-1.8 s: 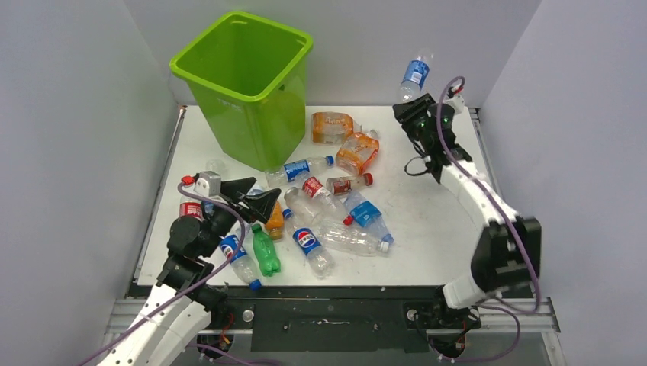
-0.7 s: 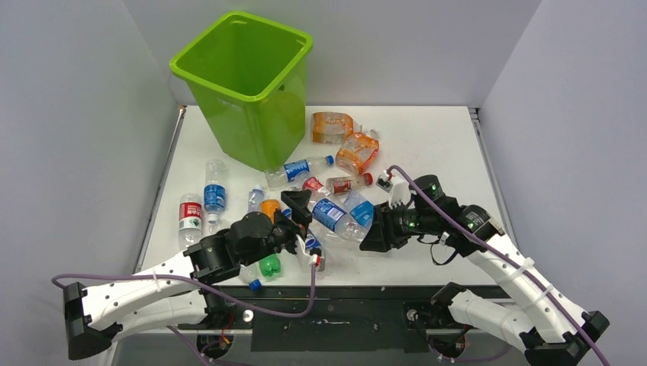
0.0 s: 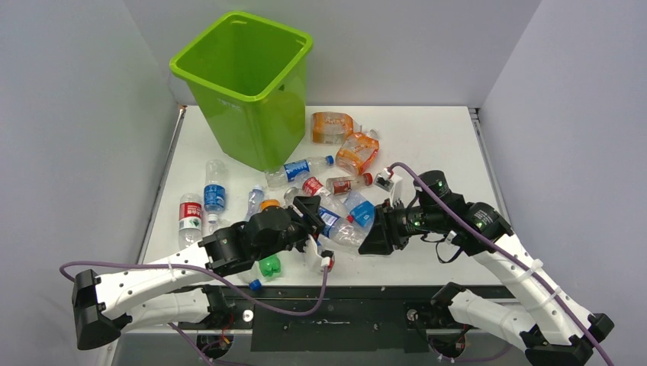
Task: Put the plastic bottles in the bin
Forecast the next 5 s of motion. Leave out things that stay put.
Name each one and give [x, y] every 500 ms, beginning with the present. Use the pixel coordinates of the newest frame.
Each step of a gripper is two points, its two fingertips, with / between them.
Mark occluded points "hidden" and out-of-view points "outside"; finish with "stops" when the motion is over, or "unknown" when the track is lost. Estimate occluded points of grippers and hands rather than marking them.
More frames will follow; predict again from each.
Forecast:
Pepsi bottle with blue cap: [335, 223] [335, 218] [337, 209] [340, 202] [351, 200] [365, 204] [363, 209] [360, 209] [313, 147] [269, 64] [267, 30]
robot's left gripper: [319, 200]/[314, 214] [324, 208]/[327, 227] [345, 228]/[352, 244] [353, 226]/[359, 240] [351, 219]/[362, 246] [326, 169]/[346, 192] [357, 164]/[377, 178] [366, 171]/[370, 174] [327, 124]/[335, 129] [198, 0]/[215, 2] outside
robot's right gripper: [360, 250]/[365, 245] [367, 221]/[381, 200] [363, 214]/[372, 193] [336, 215]/[344, 196] [335, 215]/[340, 206] [351, 219]/[358, 208] [349, 222]/[356, 212] [347, 224]/[356, 211] [359, 219]/[377, 196] [372, 211]/[395, 199] [371, 210]/[397, 204]

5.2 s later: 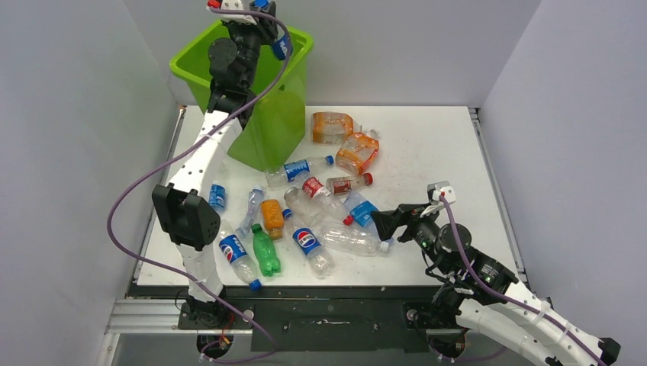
large clear unlabelled bottle: [351, 239] [351, 239] [351, 239] [351, 239] [351, 239] [351, 239] [348, 236] [346, 225] [337, 228] [335, 230] [332, 222]
robot's left gripper: [259, 2]/[272, 2] [262, 1]/[302, 5] [286, 143]/[316, 169] [279, 195]/[305, 212] [277, 196]/[302, 211] [279, 197]/[304, 212] [280, 199]/[305, 214] [277, 197]/[304, 213] [315, 190]/[328, 226] [325, 221]/[333, 253] [326, 231]/[331, 248]
robot's right gripper: [371, 212]/[398, 205] [373, 213]/[400, 206] [362, 218]/[390, 212] [374, 228]/[397, 236] [377, 236]/[397, 253] [377, 237]/[388, 250] [377, 237]/[382, 243] [380, 215]/[388, 219] [359, 203]/[370, 199] [351, 204]/[361, 197] [346, 197]/[355, 190]

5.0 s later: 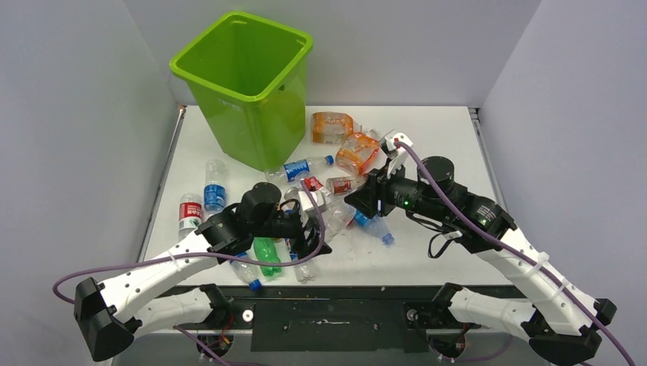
large clear unlabelled bottle: [332, 221] [319, 205] [327, 204] [336, 202] [346, 206] [350, 208] [337, 190] [263, 86] [243, 42] [253, 69] hidden
robot's left gripper: [326, 230]/[331, 249] [329, 220]/[334, 237] [339, 211]/[343, 226] [339, 209]/[346, 227] [309, 176]/[324, 204] [347, 170]/[362, 182] [351, 170]/[357, 176] [230, 52]/[242, 53] [213, 17]/[225, 13] [218, 18]/[249, 11] [207, 37]/[245, 40]
robot's right gripper: [346, 197]/[355, 190] [359, 210]/[376, 187] [333, 203]/[344, 184] [317, 202]/[324, 192] [339, 208]/[350, 196] [340, 211]/[352, 199] [337, 217]/[357, 197] [377, 207]/[402, 194] [381, 206]/[411, 203] [388, 204]/[417, 204] [386, 206]/[415, 206]

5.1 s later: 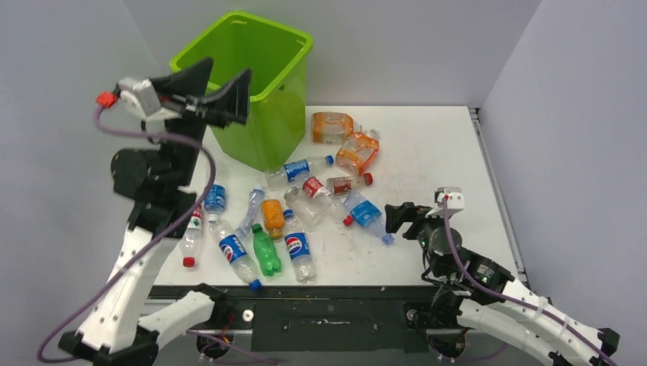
crushed water bottle with light blue label: [367, 215] [367, 215] [367, 215] [367, 215] [366, 206] [362, 187] [343, 183] [330, 196] [332, 197] [336, 202] [337, 214]
robot's left gripper: [213, 56]/[250, 66] [270, 204]/[293, 215] [268, 205]/[291, 216] [267, 204]/[290, 215] [266, 204]/[289, 215] [267, 201]/[290, 211] [295, 183]/[313, 219] [319, 190]/[320, 216] [326, 193]/[326, 201] [328, 210]/[333, 217] [332, 222]/[333, 227]
robot's right gripper: [386, 206]/[416, 206] [369, 220]/[398, 221] [375, 221]/[400, 229] [365, 223]/[394, 223] [369, 230]/[387, 228] [370, 214]/[385, 212] [357, 212]/[371, 207] [347, 220]/[359, 214] [342, 221]/[365, 208] [376, 193]/[396, 172] [352, 208]/[366, 184]

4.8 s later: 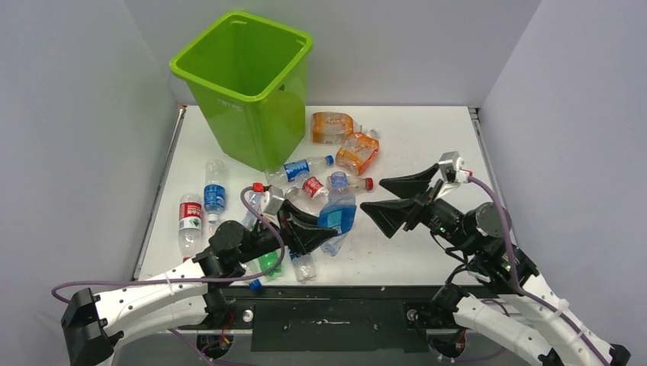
crushed water bottle with light blue label: [338, 213] [335, 214] [335, 216] [348, 221] [352, 221] [314, 151] [275, 78] [266, 32] [273, 31] hidden hidden
robot's left gripper: [334, 224]/[336, 229] [333, 227]/[333, 232] [333, 215]/[332, 238] [312, 158]/[321, 176] [343, 179]/[350, 186] [347, 181]/[350, 185] [254, 64]/[262, 66] [242, 1]/[254, 1] [262, 8]/[273, 8] [242, 2]/[280, 1] [233, 99]/[269, 111]
robot's right gripper: [361, 202]/[378, 180] [343, 211]/[349, 192] [337, 207]/[337, 205] [349, 213]/[351, 210] [352, 213]/[353, 210] [345, 227]/[358, 199] [368, 212]/[388, 185] [369, 204]/[396, 196] [380, 197]/[408, 193] [377, 199]/[406, 195] [365, 204]/[394, 200]

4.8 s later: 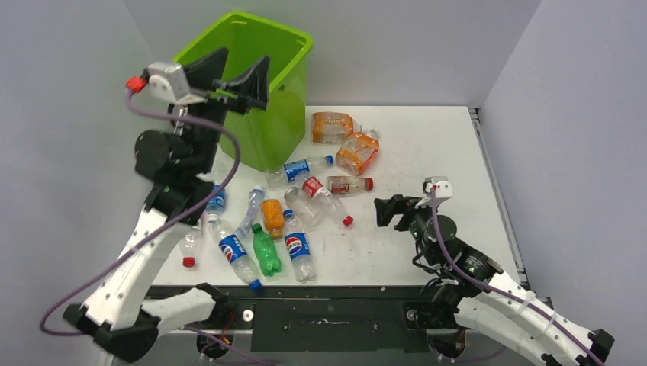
clear bottle with red label and red cap: [325, 198] [325, 198] [325, 198] [325, 198] [324, 197] [328, 192] [329, 194] [329, 208] [332, 217] [340, 215] [340, 212]
flattened clear bottle: [251, 211] [251, 211] [251, 211] [251, 211] [251, 211] [245, 211] hidden [233, 209] stops
robot's left gripper: [228, 47]/[268, 54] [258, 190]/[284, 205] [262, 192]/[286, 205] [264, 192]/[287, 205] [265, 191]/[287, 204] [265, 191]/[287, 204] [283, 178]/[303, 208] [314, 185]/[320, 224] [324, 195]/[325, 221] [335, 199]/[337, 214] [339, 209]/[343, 223]
robot's right gripper: [375, 200]/[404, 197] [350, 223]/[377, 216] [343, 226]/[369, 215] [336, 223]/[357, 212] [340, 221]/[348, 216] [344, 226]/[353, 220] [352, 223]/[362, 215] [354, 235]/[362, 227] [354, 238]/[361, 229] [356, 236]/[374, 210] [376, 226]/[391, 195]

